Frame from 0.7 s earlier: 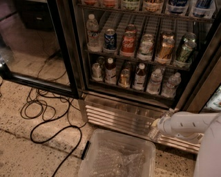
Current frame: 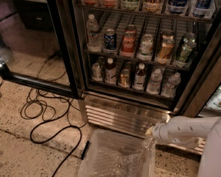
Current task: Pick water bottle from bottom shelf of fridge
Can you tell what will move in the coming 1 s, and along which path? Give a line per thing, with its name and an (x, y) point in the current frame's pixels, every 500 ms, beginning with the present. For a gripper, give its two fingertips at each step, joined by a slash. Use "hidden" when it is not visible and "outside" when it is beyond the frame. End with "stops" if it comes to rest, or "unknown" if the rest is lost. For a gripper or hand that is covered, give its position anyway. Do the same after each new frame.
clear water bottle: (154, 134) (143, 147) (137, 156)
robot gripper: (145, 134)/(156, 141) (136, 145)/(147, 153) (129, 153)/(141, 163)

